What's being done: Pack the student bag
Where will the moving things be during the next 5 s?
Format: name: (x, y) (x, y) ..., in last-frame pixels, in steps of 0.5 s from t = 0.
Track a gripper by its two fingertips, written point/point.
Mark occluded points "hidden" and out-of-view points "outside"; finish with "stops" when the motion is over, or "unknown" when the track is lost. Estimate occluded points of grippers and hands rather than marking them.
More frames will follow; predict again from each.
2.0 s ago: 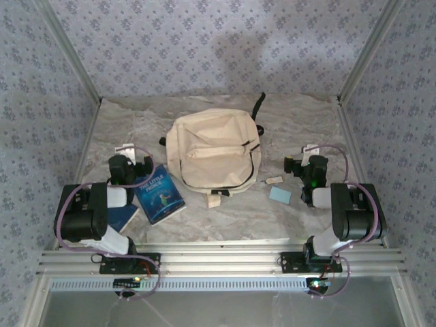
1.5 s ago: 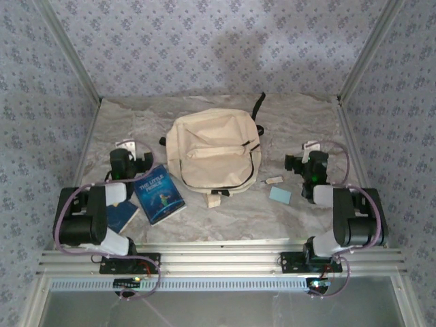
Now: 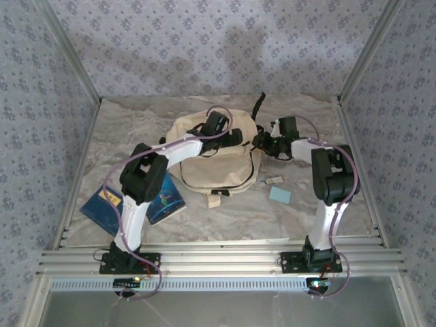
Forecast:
cream backpack: (213, 151) (214, 147) (214, 146) (211, 147) (208, 149) (204, 148) (203, 147) (205, 145) (209, 142) (213, 140) (222, 142)
robot's left gripper: (218, 141)/(238, 137) (219, 138)/(238, 132) (218, 135)/(236, 127) (210, 142)/(230, 136) (202, 151)/(225, 149) (212, 189)/(232, 185) (221, 193)/(238, 188) (231, 187)/(236, 185) (226, 187)/(227, 187) (207, 183)/(208, 183) (242, 172)/(242, 172)
robot's right gripper: (253, 143)/(258, 146) (252, 154)/(253, 154) (242, 172)/(242, 172) (238, 170)/(248, 171) (245, 162)/(255, 165) (232, 158)/(240, 163) (234, 161)/(237, 163) (234, 161)/(236, 162) (242, 156)/(242, 156) (250, 142)/(254, 145) (257, 148)/(268, 156)

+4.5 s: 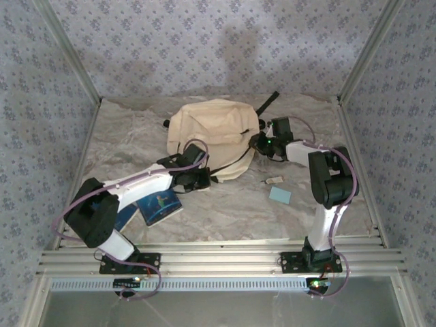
cream backpack: (213, 140) (222, 142) (224, 142) (225, 142) (228, 136) (219, 142) (221, 140) (222, 138) (224, 136) (219, 136) (217, 136)
robot's left gripper: (207, 183)/(207, 183) (241, 172)/(242, 172) (253, 171)/(254, 171) (233, 175)/(234, 175) (211, 166)/(212, 165) (247, 171)/(247, 171) (256, 164)/(257, 164) (231, 162)/(231, 162) (209, 164)/(210, 164) (181, 161)/(198, 152) (146, 197)/(164, 184)
robot's right gripper: (250, 143)/(253, 145) (257, 147)/(268, 156) (254, 151)/(263, 163) (254, 156)/(254, 156) (253, 141)/(254, 141) (256, 125)/(268, 134) (251, 140)/(260, 148) (256, 143)/(257, 144) (255, 146)/(256, 146) (244, 142)/(255, 150) (204, 166)/(216, 168)

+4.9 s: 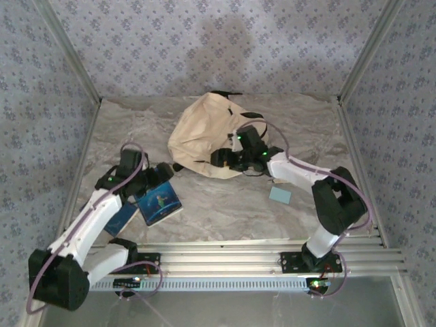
cream backpack: (217, 136) (217, 136) (217, 136) (217, 136) (218, 135) (220, 133) (225, 130) (227, 129) stops
The Little Prince book: (156, 196) (156, 196) (161, 193) (166, 189) (170, 184) (174, 177) (174, 161) (171, 158) (167, 155) (164, 150) (160, 145)
robot's left gripper: (150, 185)/(169, 173) (141, 220)/(157, 204) (143, 219)/(159, 207) (158, 206)/(174, 197) (163, 184)/(180, 172) (156, 187)/(172, 172) (155, 184)/(169, 169) (167, 171)/(174, 163) (169, 165)/(170, 164) (152, 148)/(153, 147) (156, 147)/(157, 145)
robot's right gripper: (211, 161)/(224, 164) (186, 176)/(198, 176) (181, 179)/(189, 179) (184, 181)/(190, 181) (186, 181)/(193, 181) (188, 178)/(188, 178) (188, 161)/(189, 161) (189, 158)/(189, 159) (193, 158)/(197, 163) (184, 156)/(196, 168) (174, 146)/(180, 162)

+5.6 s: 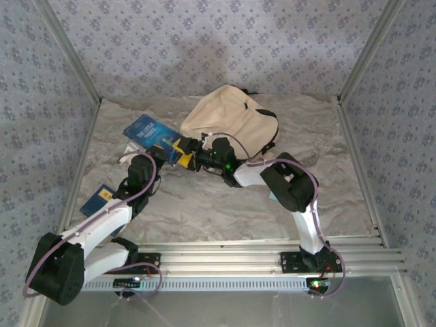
cream backpack: (229, 129) (229, 129) (229, 129) (229, 129) (229, 129) (229, 129) (232, 136) (237, 139) (241, 142) stops
The Little Prince book: (156, 139) (177, 135) (202, 128) (273, 129) (313, 141) (316, 144) (303, 139) (273, 142) (261, 143) hidden hidden
robot's left gripper: (157, 149)/(158, 147) (154, 150)/(157, 145) (161, 151)/(175, 136) (214, 135)/(235, 133) (251, 141)/(268, 150) (253, 151)/(257, 153) (252, 139)/(253, 140) (251, 128)/(251, 128) (256, 123)/(256, 123) (255, 128)/(255, 128) (254, 128)/(255, 129)
robot's right gripper: (174, 145)/(177, 155) (177, 148)/(177, 149) (216, 135)/(216, 136) (287, 129)/(288, 130) (326, 154)/(327, 155) (324, 154)/(324, 155) (313, 150)/(313, 150) (286, 151)/(286, 152) (270, 151)/(270, 151) (254, 147)/(255, 147) (246, 137)/(247, 137)

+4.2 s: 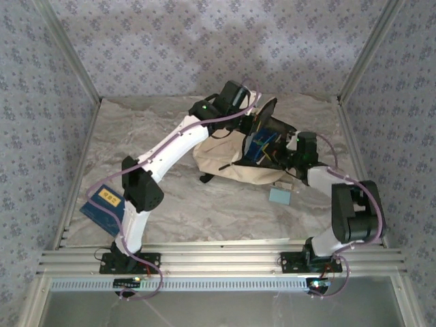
dark blue book with yellow label: (109, 210) (109, 210) (109, 210) (109, 210) (109, 210) (109, 210) (109, 210) (109, 209) (111, 206) (148, 189) (161, 184)
robot's left gripper: (256, 125)/(256, 125) (254, 129)/(254, 130) (255, 129)/(256, 130) (247, 126)/(248, 126) (232, 126)/(252, 131) (171, 146)/(195, 142) (106, 197)/(123, 178) (93, 213)/(103, 190) (94, 214)/(104, 191) (135, 183)/(148, 165) (144, 181)/(160, 164)
robot's right gripper: (263, 149)/(263, 149) (252, 149)/(253, 149) (243, 133)/(243, 134) (250, 137)/(256, 145) (273, 128)/(283, 134) (250, 126)/(270, 131) (233, 147)/(256, 147) (231, 152)/(253, 152) (231, 153)/(253, 153) (225, 153)/(244, 153) (192, 171)/(203, 171)

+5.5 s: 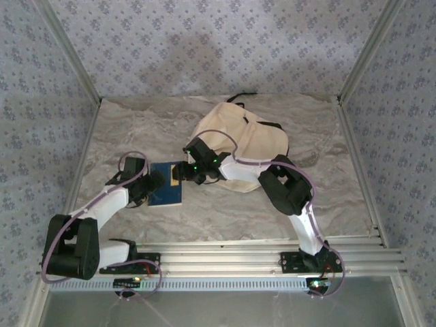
dark blue book with yellow label: (166, 184) (166, 184) (166, 184) (167, 184) (168, 184) (167, 182) (168, 179) (171, 165) (170, 149) (166, 151) (164, 153)
robot's left gripper: (145, 194)/(160, 181) (148, 195)/(159, 184) (149, 195)/(157, 186) (151, 195)/(159, 186) (151, 195)/(160, 186) (151, 195)/(160, 186) (150, 194)/(163, 182) (142, 172)/(155, 155) (159, 153)/(164, 142) (159, 152)/(164, 143) (154, 151)/(159, 141)
robot's right gripper: (175, 175)/(185, 176) (172, 173)/(182, 174) (173, 174)/(184, 174) (174, 175)/(187, 176) (176, 178)/(185, 179) (175, 177)/(181, 177) (175, 175)/(176, 175) (176, 155)/(177, 155) (181, 144)/(181, 144) (180, 143)/(184, 146) (189, 141)/(201, 148)

